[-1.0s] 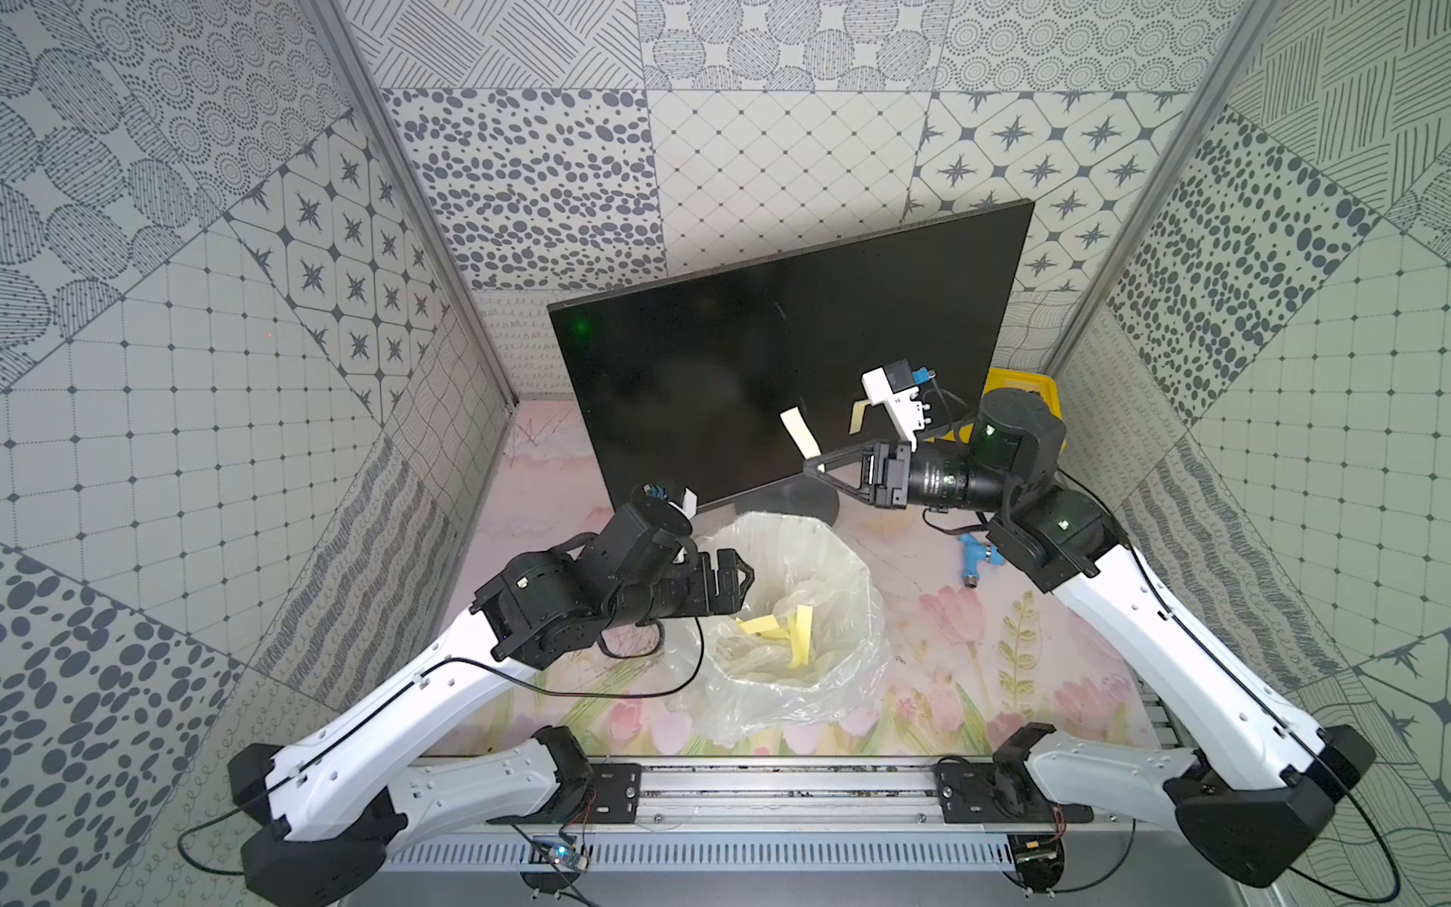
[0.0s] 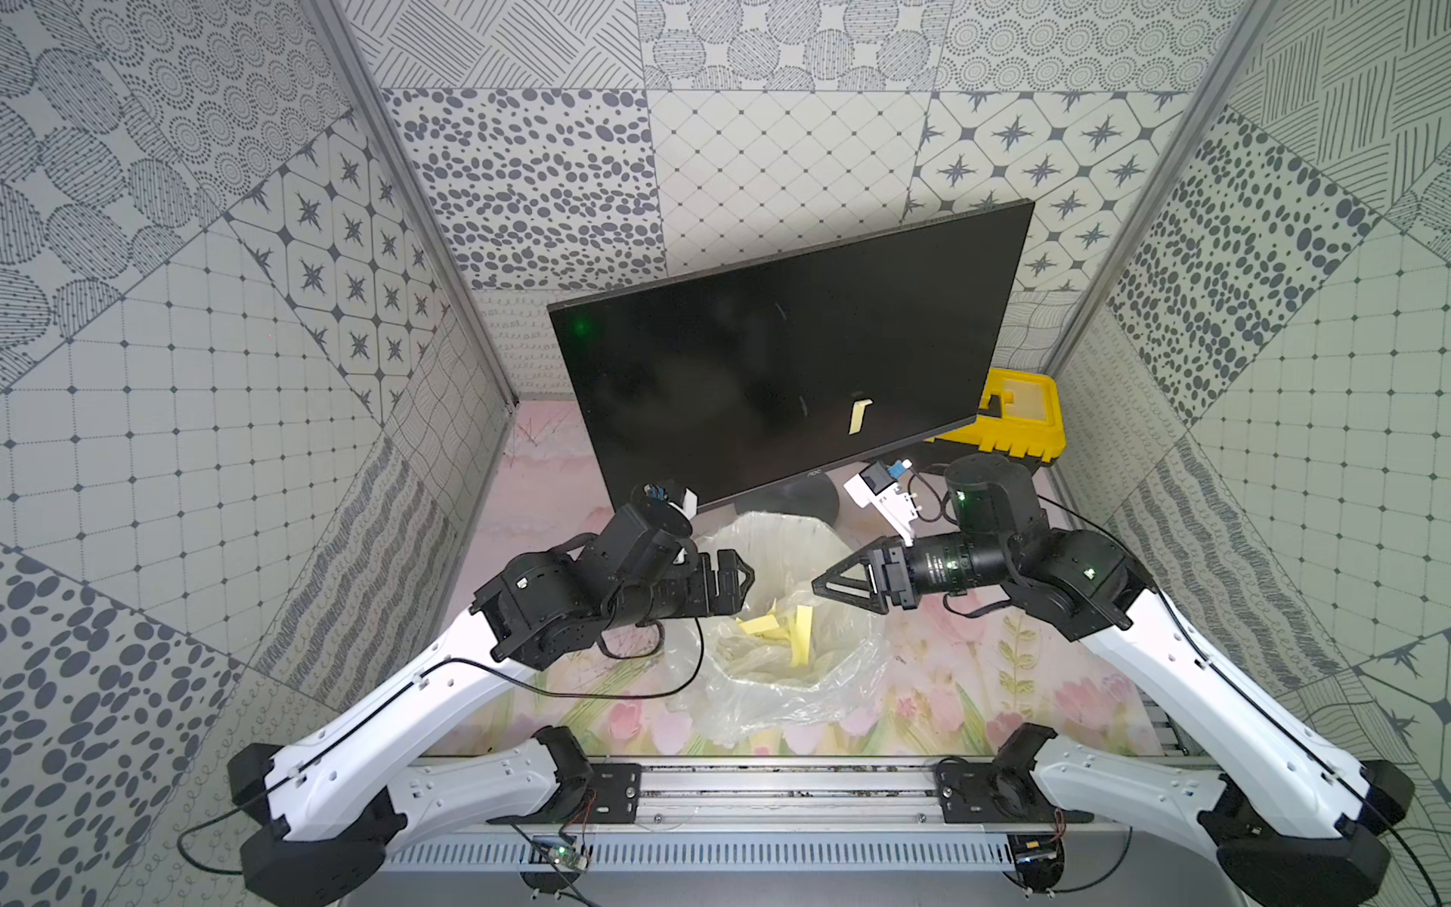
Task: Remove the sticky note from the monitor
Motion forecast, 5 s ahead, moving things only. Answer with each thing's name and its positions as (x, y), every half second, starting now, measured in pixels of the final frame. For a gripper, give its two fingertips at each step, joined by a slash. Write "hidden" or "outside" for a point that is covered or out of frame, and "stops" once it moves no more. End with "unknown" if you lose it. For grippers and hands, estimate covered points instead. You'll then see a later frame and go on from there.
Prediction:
yellow sticky note: (859, 415) (859, 415) (859, 415) (859, 415) (859, 415) (859, 415) (860, 415) (867, 417) (871, 435) (841, 483) (798, 551)
right gripper: (812, 583)/(814, 590) (844, 486)/(848, 492) (875, 415)/(889, 440) (870, 405)/(884, 432) (868, 401)/(879, 426) (868, 399)/(877, 421) (868, 399)/(875, 412) (873, 403)/(878, 409) (874, 417)/(878, 424) (845, 469)/(847, 475) (800, 542)/(803, 549)

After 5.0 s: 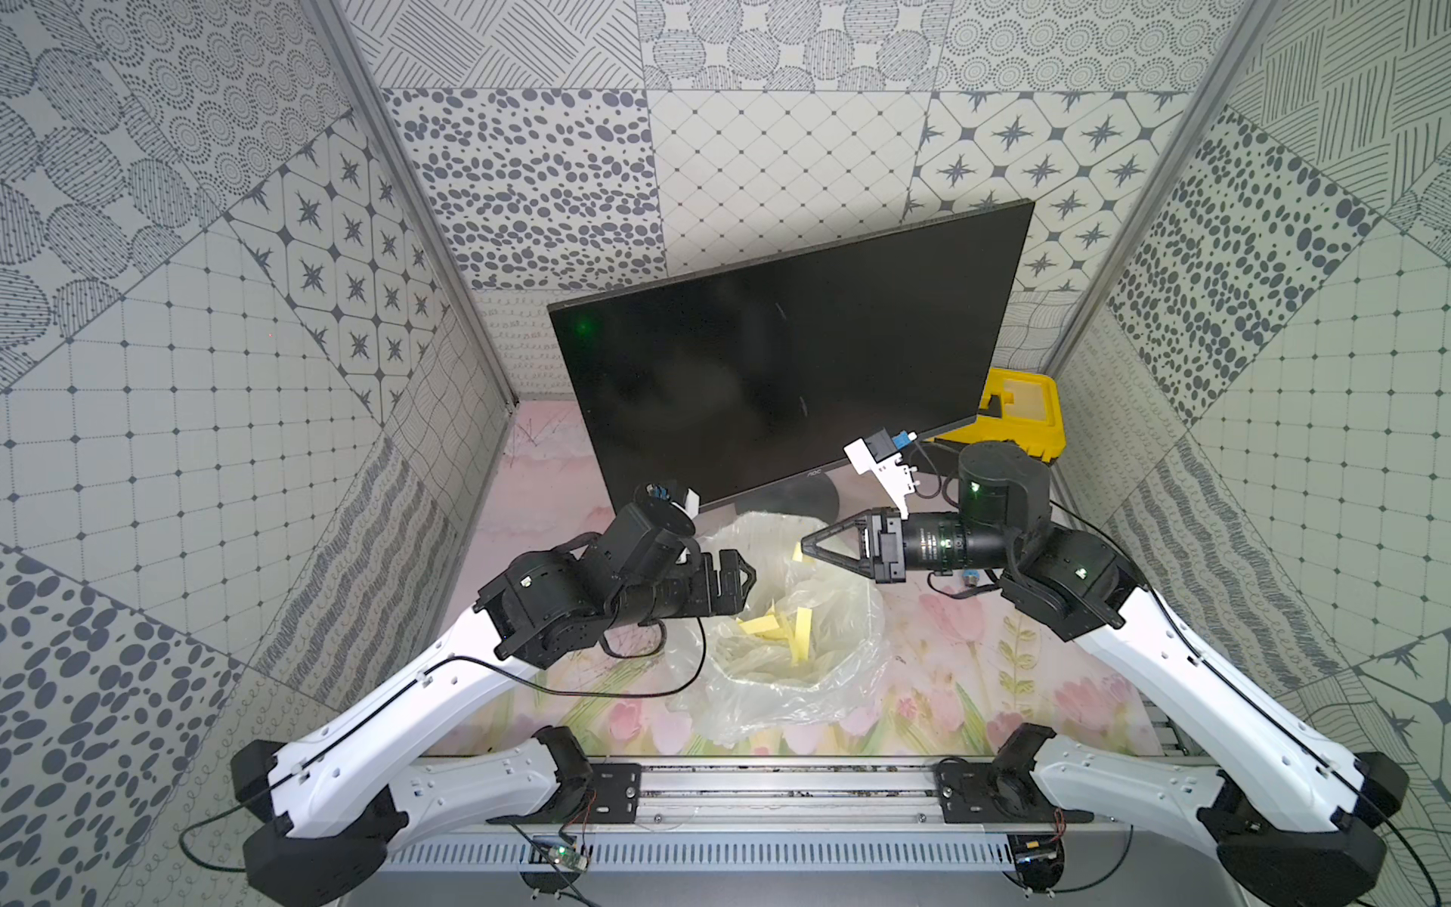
yellow sticky note: (798, 551) (799, 594) (798, 626) stops
left gripper: (757, 574)/(753, 587) (755, 570)/(750, 585) (751, 560)/(746, 579) (722, 531)/(713, 562) (632, 541)/(626, 591) (611, 534)/(602, 571) (596, 521)/(578, 540) (607, 527)/(588, 537) (636, 543)/(625, 557) (655, 533)/(644, 546) (655, 531)/(646, 544)
right gripper: (800, 542)/(803, 549) (793, 555)/(795, 563) (793, 554)/(795, 566) (850, 500)/(856, 514) (941, 453)/(948, 505) (972, 472)/(965, 516) (992, 490)/(979, 525) (983, 514)/(970, 543) (944, 519)/(935, 549) (929, 515)/(923, 549) (927, 515)/(923, 549)

